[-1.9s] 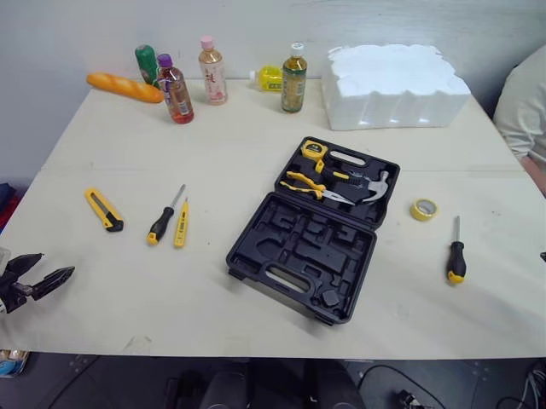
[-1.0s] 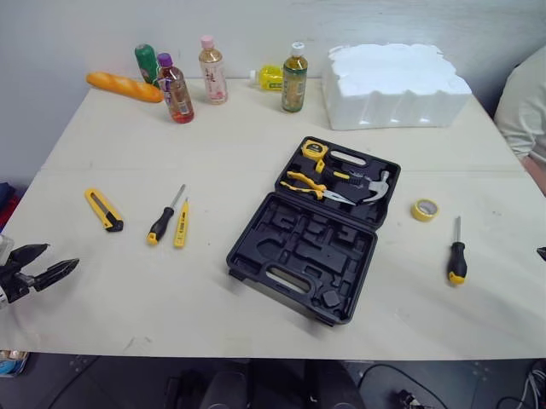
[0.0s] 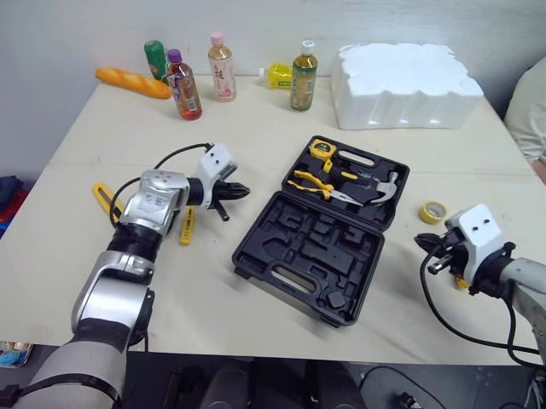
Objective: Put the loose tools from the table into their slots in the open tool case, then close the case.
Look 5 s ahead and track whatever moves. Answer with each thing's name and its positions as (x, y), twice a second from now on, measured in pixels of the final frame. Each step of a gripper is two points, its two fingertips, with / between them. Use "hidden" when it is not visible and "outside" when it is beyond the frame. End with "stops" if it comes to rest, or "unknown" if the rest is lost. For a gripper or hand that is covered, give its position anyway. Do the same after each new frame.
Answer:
black tool case: (319, 228) (319, 228) (322, 228) (324, 229) (320, 239) (311, 252) stops
left gripper: (247, 188)/(250, 192) (275, 190)/(276, 193) (278, 189)/(279, 193) (279, 192)/(279, 196) (271, 205)/(271, 210) (256, 227)/(255, 232) (235, 240)/(236, 246) (84, 262)/(106, 273) (38, 266)/(67, 278) (64, 253)/(95, 265) (117, 231)/(149, 243)
right gripper: (415, 236)/(414, 239) (394, 239)/(392, 243) (389, 234)/(388, 238) (386, 231)/(386, 235) (384, 229)/(383, 233) (370, 231)/(370, 236) (394, 229)/(391, 238) (517, 239)/(500, 259) outside outside (396, 198)/(391, 251)

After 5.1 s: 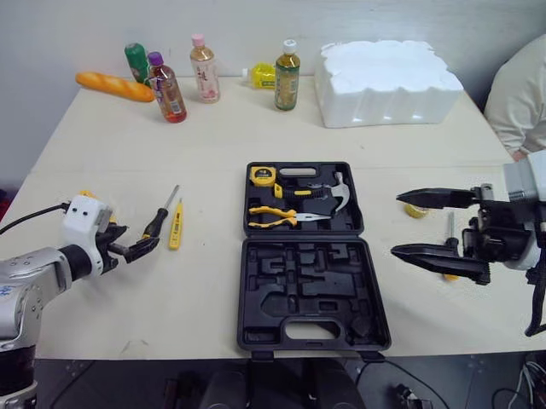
black and yellow screwdriver: (165, 216) (165, 209) (164, 201) (178, 201) (255, 232) (292, 246) (299, 245) stops
left gripper: (128, 227)/(160, 239) (137, 218)/(160, 229) (146, 209)/(160, 220) (168, 207)/(172, 217) (237, 231)/(237, 241) (274, 241)/(271, 252) (283, 241)/(281, 252) (289, 238)/(285, 260) (298, 238)/(296, 253) (304, 240)/(304, 245) (306, 240)/(305, 245)
right gripper: (396, 198)/(391, 251) (375, 192)/(368, 245) (353, 186)/(346, 240) (340, 187)/(331, 240) (362, 217)/(346, 265) (373, 234)/(353, 278) (376, 237)/(355, 280) (377, 238)/(355, 280) (379, 239)/(357, 281) (379, 239)/(358, 280) (393, 244)/(370, 284)

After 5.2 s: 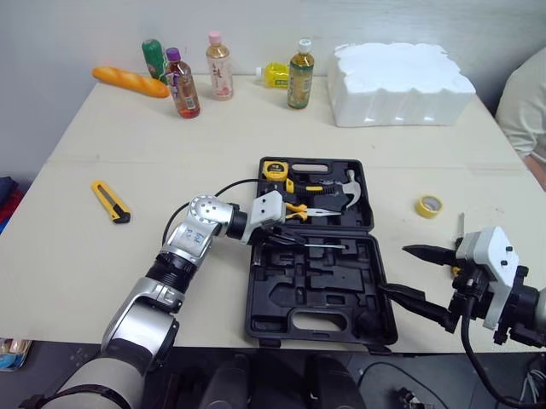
black and yellow screwdriver: (300, 245) (288, 251) stops
black and yellow screwdriver: (456, 252) (456, 252) (456, 252) (456, 252) (456, 252) (431, 255) (406, 257) (380, 260) (355, 262) (329, 264) (315, 266)
left gripper: (306, 240)/(305, 245) (299, 248)/(298, 252) (155, 246)/(171, 266) (139, 239)/(157, 259) (122, 232)/(143, 253) (139, 235)/(156, 260) (157, 238)/(169, 267) (174, 240)/(182, 275) (191, 243)/(194, 282) (209, 246)/(207, 289) (221, 247)/(216, 292)
right gripper: (402, 248)/(378, 287) (410, 256)/(386, 292) (537, 271)/(502, 295) (541, 267)/(506, 289) (544, 262)/(511, 284) (507, 262)/(478, 282) (467, 262)/(446, 280) (428, 262)/(413, 278) (388, 261)/(380, 276) (349, 261)/(347, 274) (323, 257)/(324, 271)

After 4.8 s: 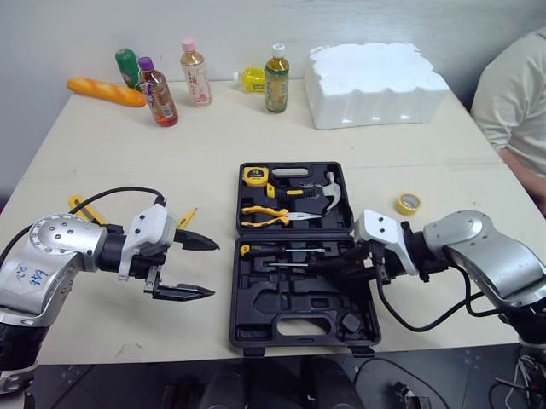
yellow voltage tester pen: (182, 231) (182, 231) (182, 231) (182, 231) (182, 231) (182, 231) (182, 231) (182, 231) (182, 231) (204, 242) (240, 259)
left gripper: (219, 248)/(215, 293) (222, 245)/(218, 290) (224, 241)/(220, 286) (226, 239)/(222, 283) (214, 244)/(218, 283) (148, 247)/(166, 272) (83, 249)/(114, 261) (104, 239)/(136, 253) (155, 229)/(177, 246) (190, 237)/(203, 252) (227, 254)/(232, 268)
right gripper: (325, 261)/(328, 273) (319, 251)/(318, 267) (308, 253)/(307, 260) (305, 257)/(305, 263) (315, 253)/(313, 262) (397, 232)/(381, 247) (480, 212)/(450, 232) (420, 203)/(399, 243) (331, 203)/(324, 257) (322, 216)/(317, 270) (336, 235)/(331, 286)

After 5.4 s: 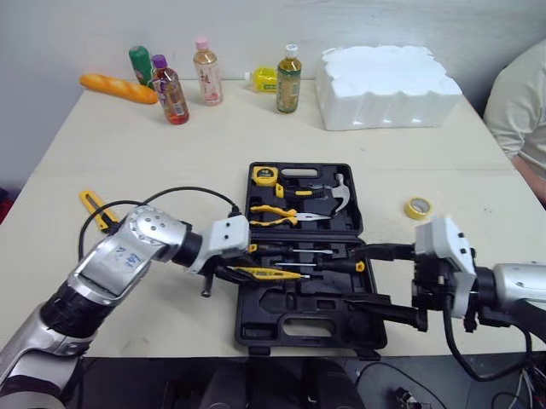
yellow voltage tester pen: (270, 273) (279, 273) stops
left gripper: (256, 268)/(256, 281) (268, 267)/(268, 281) (272, 264)/(264, 293) (277, 268)/(274, 280) (241, 268)/(247, 272) (177, 264)/(195, 266) (113, 260)/(143, 260) (63, 250)/(102, 247) (71, 223)/(104, 216) (88, 221)/(111, 215) (90, 221)/(103, 218)
right gripper: (348, 251)/(342, 299) (371, 256)/(359, 302) (381, 260)/(366, 304) (377, 260)/(363, 304) (401, 254)/(383, 293) (442, 241)/(419, 275) (483, 229)/(454, 256) (485, 215)/(458, 242) (352, 197)/(348, 246) (316, 197)/(314, 252) (349, 198)/(341, 248)

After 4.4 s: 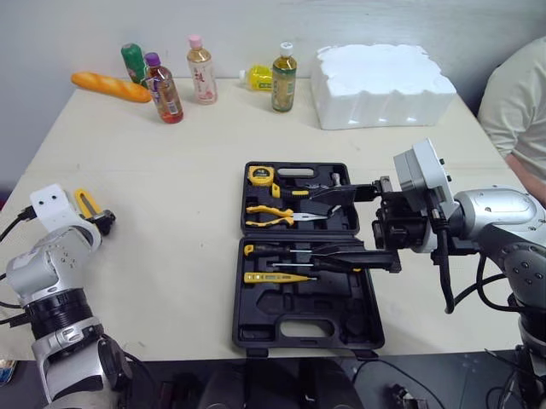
yellow utility knife: (92, 211) (94, 211) (206, 226) (282, 285) (300, 299) (306, 300) stops
left gripper: (88, 222)/(113, 214) (89, 221)/(105, 217) (193, 227)/(201, 242) (268, 276)/(268, 297) (288, 287)/(286, 306) (299, 285)/(295, 302) (278, 267)/(276, 287) (237, 237)/(239, 267) (162, 221)/(177, 246) (204, 201)/(215, 236) (276, 188)/(278, 235)
right gripper: (309, 197)/(308, 252) (342, 198)/(336, 249) (385, 237)/(383, 289) (400, 282)/(401, 335) (402, 288)/(401, 340) (401, 284)/(398, 335) (424, 273)/(412, 318) (461, 258)/(438, 293) (518, 244)/(494, 271) (491, 219)/(474, 251) (434, 200)/(420, 232)

